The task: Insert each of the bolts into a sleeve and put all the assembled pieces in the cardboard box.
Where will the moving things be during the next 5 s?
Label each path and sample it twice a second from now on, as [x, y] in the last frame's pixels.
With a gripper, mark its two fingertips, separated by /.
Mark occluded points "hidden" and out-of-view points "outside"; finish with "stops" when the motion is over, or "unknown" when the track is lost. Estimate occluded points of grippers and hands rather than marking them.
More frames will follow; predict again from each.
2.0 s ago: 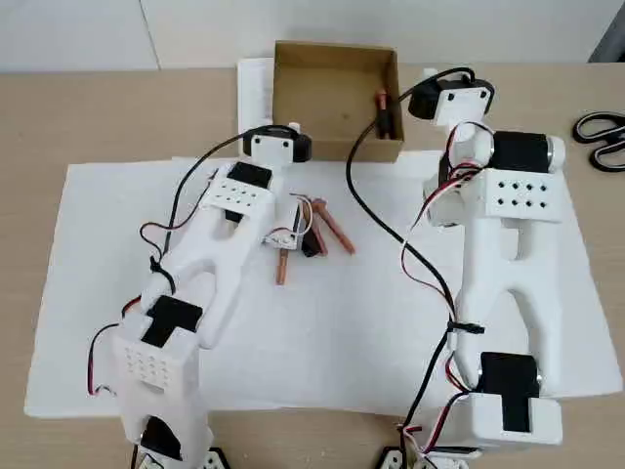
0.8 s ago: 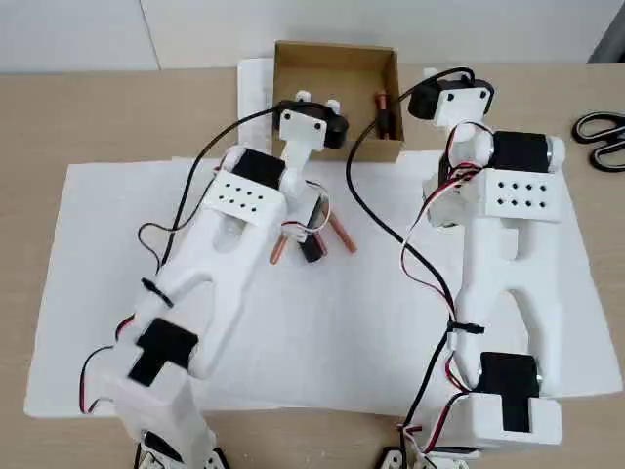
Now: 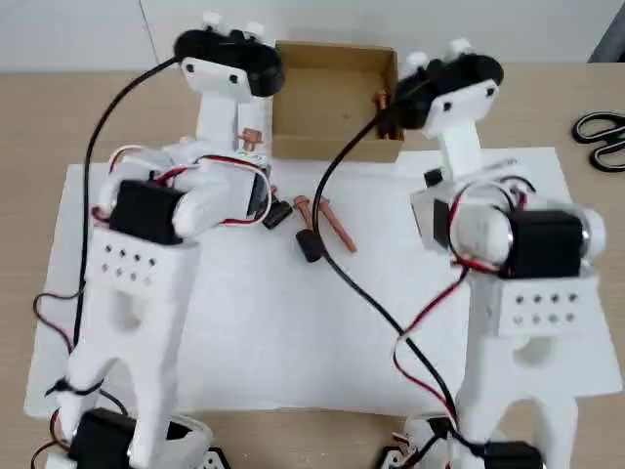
copper bolt: [247, 163] [238, 158] [239, 164] [239, 170] [277, 161] [295, 185] [304, 194] [310, 198] [315, 201] stops
black sleeve: [436, 182] [424, 247] [395, 246] [366, 244] [351, 249] [332, 256] [328, 258] hidden hidden hidden hidden
left gripper: [241, 156]/[256, 159] [232, 152]/[247, 155] [232, 157]/[248, 160] [232, 162]/[248, 164] [267, 155]/[290, 159] [288, 177]/[310, 180] [297, 187]/[318, 190] [303, 190]/[323, 193] [308, 193]/[328, 196] stops
right gripper: [423, 191]/[446, 185] [410, 254]/[436, 247] [381, 252]/[407, 244] [352, 250]/[379, 241] [337, 254]/[363, 245] [318, 262]/[345, 252] [314, 265]/[341, 253] [312, 266]/[337, 255] [308, 268]/[333, 257] stops

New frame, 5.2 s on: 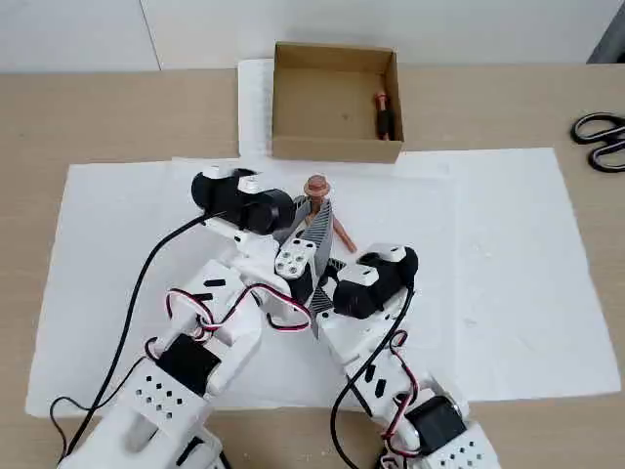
copper bolt: [315, 206] [315, 217] [315, 227] [314, 237] [320, 245] [326, 252] [330, 257] hidden hidden hidden hidden
left gripper: [309, 197]/[328, 200] [307, 210]/[327, 213] [306, 222]/[326, 226] [305, 234]/[325, 238] [272, 227]/[297, 232] [240, 219]/[269, 225] [206, 225]/[237, 229] [169, 249]/[200, 249] [132, 273]/[163, 269] [117, 282]/[149, 277] [117, 282]/[149, 277]
right gripper: [308, 269]/[332, 258] [307, 269]/[331, 259] [306, 270]/[331, 259] [306, 271]/[330, 260] [311, 268]/[335, 258] [315, 265]/[341, 255] [317, 238]/[342, 228] [313, 172]/[337, 164] [310, 106]/[332, 100] [302, 89]/[323, 83] [291, 105]/[312, 98]

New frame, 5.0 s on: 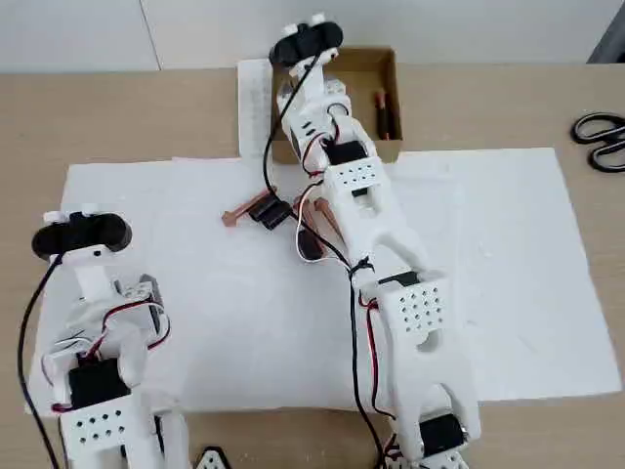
black sleeve: [310, 245] [310, 245] [310, 245] [310, 245] [310, 245] hidden hidden [302, 250] [306, 217] hidden hidden
left gripper: [117, 282]/[149, 277] [117, 282]/[149, 277] [117, 282]/[149, 277] [118, 283]/[150, 277] [120, 286]/[151, 281] [120, 286]/[151, 281] [120, 286]/[151, 281] [120, 286]/[151, 281] [107, 269]/[140, 263] [150, 218]/[185, 216] [252, 197]/[286, 198]
right gripper: [291, 105]/[312, 98] [288, 103]/[324, 90] [301, 117]/[336, 106] [310, 167]/[343, 157] [286, 222]/[318, 207] [286, 240]/[315, 224] [291, 248]/[319, 233] [291, 249]/[311, 239] [295, 216]/[314, 208] [343, 158]/[364, 153] [439, 144]/[460, 145]

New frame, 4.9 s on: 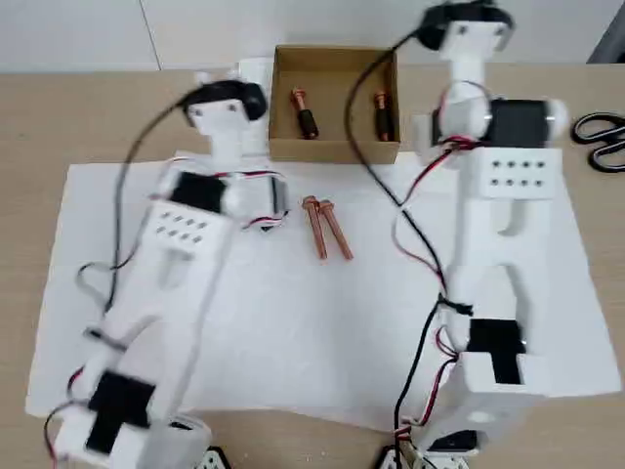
copper bolt: [316, 228] [316, 228] [314, 228] [312, 229] [312, 210] [313, 178] [288, 96] [244, 106] [258, 173] [266, 166] [265, 169]
black sleeve: hidden hidden hidden hidden hidden hidden hidden [448, 177] [433, 210] [398, 209] [397, 216]
left gripper: [242, 193]/[277, 193] [289, 211]/[322, 214] [295, 215]/[320, 217] [301, 219]/[318, 220] [305, 200]/[319, 201] [307, 164]/[321, 165] [281, 86]/[298, 88] [234, 102]/[259, 104] [250, 166]/[270, 166] [258, 161]/[278, 161] [257, 163]/[277, 163]
right gripper: [434, 143]/[455, 143] [459, 151]/[479, 154] [458, 155]/[479, 158] [457, 158]/[478, 161] [457, 159]/[478, 162] [457, 159]/[478, 162] [463, 145]/[485, 146] [436, 183]/[460, 180] [419, 217]/[444, 212] [382, 206]/[410, 200] [381, 218]/[410, 211]

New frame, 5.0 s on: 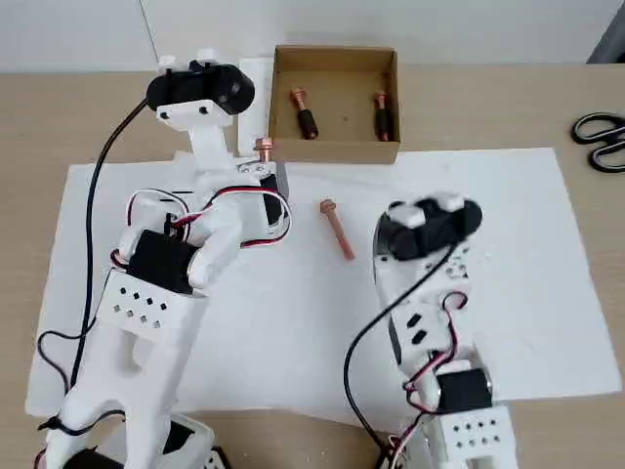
copper bolt: [265, 169] [273, 164] [326, 187] [332, 190] [336, 192] [335, 199] [338, 206] [337, 208] [335, 211] [334, 218] [333, 225]
black sleeve: [397, 216] [378, 237] [355, 247] [355, 247] [355, 247] [348, 254] [341, 258] [339, 259] [339, 259] hidden hidden
left gripper: [257, 163]/[277, 163] [266, 158]/[286, 158] [320, 176]/[339, 180] [325, 177]/[346, 180] [329, 179]/[350, 182] [327, 188]/[348, 191] [331, 194]/[351, 198] [329, 197]/[349, 200] [327, 199]/[347, 202] [326, 206]/[346, 209] [325, 213]/[345, 217]
right gripper: [381, 218]/[410, 211] [362, 234]/[391, 230] [341, 245]/[368, 237] [340, 247]/[367, 238] [340, 247]/[367, 238] [333, 254]/[358, 243] [328, 259]/[354, 248] stops

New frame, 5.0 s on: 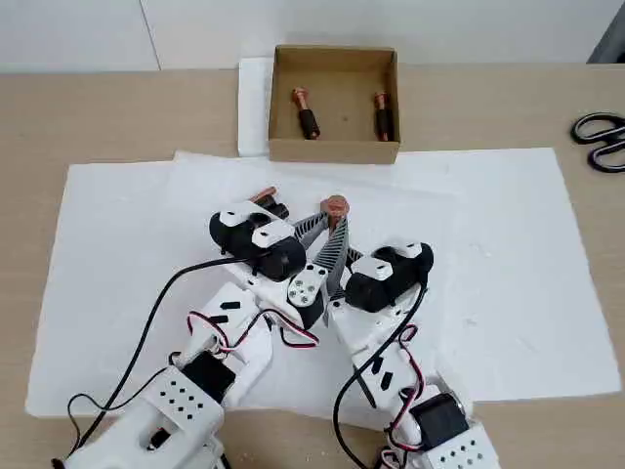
copper bolt: [333, 225] [333, 228] [332, 230] [333, 232] [335, 239] [341, 252] [341, 255] [347, 255] [362, 255] hidden [387, 122]
black sleeve: hidden hidden hidden hidden [338, 255] [341, 257] [341, 258] [348, 259] [362, 260] hidden [387, 127]
left gripper: [325, 213]/[345, 217] [325, 217]/[345, 220] [325, 220]/[345, 224] [325, 220]/[347, 225] [325, 217]/[353, 227] [323, 227]/[363, 239] [316, 231]/[364, 253] [279, 222]/[325, 233] [210, 221]/[255, 217] [191, 234]/[235, 226] [191, 234]/[235, 227]
right gripper: [324, 260]/[350, 249] [323, 260]/[350, 249] [322, 260]/[349, 249] [323, 260]/[350, 249] [326, 259]/[353, 247] [329, 258]/[356, 247] [327, 258]/[356, 246] [335, 257]/[362, 247] [349, 256]/[376, 249] [391, 235]/[418, 229] [372, 135]/[398, 128]

